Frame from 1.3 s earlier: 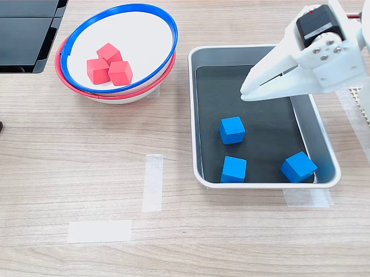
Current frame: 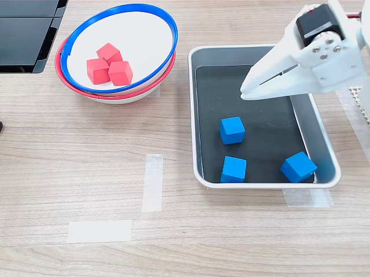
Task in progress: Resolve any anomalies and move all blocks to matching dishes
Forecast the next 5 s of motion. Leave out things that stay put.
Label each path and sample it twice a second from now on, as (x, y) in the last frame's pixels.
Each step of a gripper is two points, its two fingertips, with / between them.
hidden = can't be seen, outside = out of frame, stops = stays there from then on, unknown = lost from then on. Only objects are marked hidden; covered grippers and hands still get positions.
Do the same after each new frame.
blue-rimmed white bowl: (119, 50) (116, 48) (113, 46) (110, 43) (115, 47) (116, 48) (113, 47) (110, 46) (107, 45) (99, 51) (81, 122)
red-rimmed white bowl: (115, 62) (113, 60) (111, 58) (109, 56) (112, 58) (114, 60) (114, 60) (114, 60) (111, 60) stops
red cube: (120, 73) (119, 70) (117, 66) (115, 63) (119, 68) (119, 70) (116, 69) (113, 68) (113, 68) (106, 76) (93, 146)
red cube: (98, 71) (97, 70) (95, 68) (94, 67) (97, 69) (96, 69) (93, 68) (90, 67) (90, 70) (79, 78) (62, 155)
red cube: (109, 55) (107, 53) (105, 52) (103, 51) (107, 52) (107, 52) (104, 51) (102, 50) (98, 50) (89, 56) (70, 127)
white robot gripper: (241, 91)/(242, 98) (215, 76)/(223, 81) (190, 61)/(204, 64) (164, 46)/(186, 47) (175, 44)/(198, 44) (175, 42)/(195, 43) (168, 39)/(183, 45) (161, 36)/(171, 47) (156, 37)/(167, 40) (155, 41)/(167, 43) (145, 94)/(157, 97)

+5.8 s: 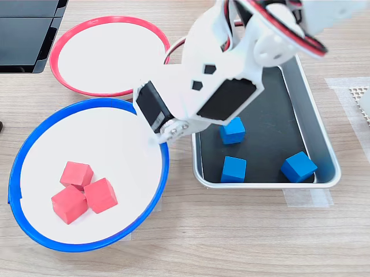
blue-rimmed white bowl: (88, 175) (99, 173) (106, 171) stops
red cube: (101, 196) (110, 192) (119, 187) (119, 187) (119, 188) (121, 183) (128, 136) (123, 61) (114, 77) stops
red cube: (69, 204) (81, 197) (91, 190) stops
red cube: (77, 175) (89, 170) (102, 164) (102, 164) (102, 164) (103, 164) (103, 164) (103, 164) (103, 164) (103, 164) hidden
white robot gripper: (153, 145)/(166, 141) (168, 127)/(181, 120) (182, 85)/(202, 78) (121, 148)/(143, 128) (119, 195)/(137, 167) (123, 197)/(134, 171) (123, 147)/(139, 128) (115, 57)/(137, 42) (94, 111)/(124, 94) (75, 186)/(110, 170) (84, 196)/(113, 174)

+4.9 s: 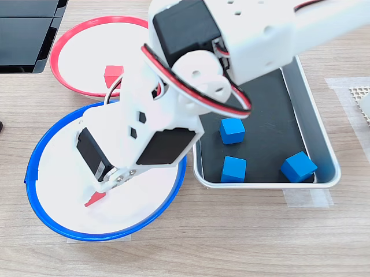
red cube: (114, 77) (114, 77) (112, 74) (107, 70) (97, 76) (97, 76) hidden hidden (97, 76) stops
red cube: (92, 189) (98, 181) (101, 149) (109, 105) (113, 84) (113, 84) hidden hidden hidden (113, 84) (114, 84)
red cube: hidden hidden hidden hidden (110, 154) (110, 154) (110, 154) (114, 152) (130, 130) (130, 61) (120, 36)
white robot gripper: (83, 199)/(113, 175) (88, 188)/(110, 173) (88, 140)/(114, 131) (95, 68)/(125, 64) (96, 44)/(134, 43) (101, 101)/(139, 106) (95, 140)/(140, 141) (102, 147)/(140, 147) (115, 132)/(144, 133) (114, 65)/(144, 68) (120, 35)/(144, 32)

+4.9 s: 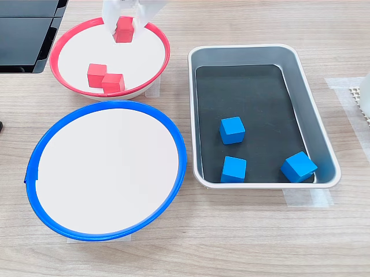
red cube: (124, 29) (105, 61) stops
blue cube: (232, 130) (232, 130) (232, 130) (234, 129) (235, 120) (191, 106) (142, 150) (113, 177) stops
white robot gripper: (112, 34)/(136, 33) (154, 38)/(174, 30) (215, 93)/(249, 81) (216, 131)/(248, 114) (221, 130)/(246, 114) (177, 114)/(207, 95) (143, 145)/(168, 122) (183, 140)/(205, 116) (257, 154)/(281, 132) (223, 165)/(257, 159) (214, 172)/(252, 170)

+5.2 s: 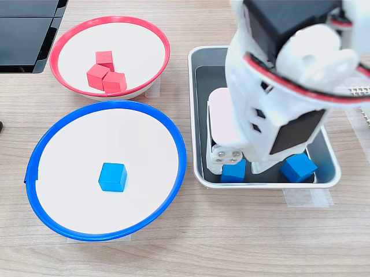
blue cube: (113, 177) (113, 177) (113, 177) (105, 176) (97, 174) stops
blue cube: (234, 170) (240, 169) (187, 123) (136, 160) (127, 178) stops
white robot gripper: (217, 173)/(255, 171) (223, 169)/(255, 168) (168, 124)/(203, 123) (173, 133)/(204, 123) (245, 133)/(269, 112) (282, 155)/(303, 131) (283, 173)/(307, 150) (281, 178)/(308, 155) (270, 177)/(306, 156) (273, 179)/(306, 157) (284, 182)/(308, 159)

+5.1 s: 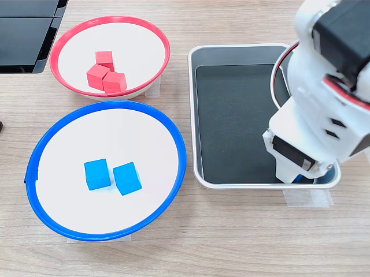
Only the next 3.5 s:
blue cube: (298, 168) hidden (281, 141) (203, 147) (125, 154) (125, 155) (124, 157) (124, 159)
white robot gripper: (287, 182)/(309, 160) (292, 177)/(309, 158) (271, 155)/(291, 134) (187, 144)/(209, 128) (103, 133)/(127, 123) (153, 119)/(168, 115) (202, 105)/(210, 107) (242, 94)/(243, 101)

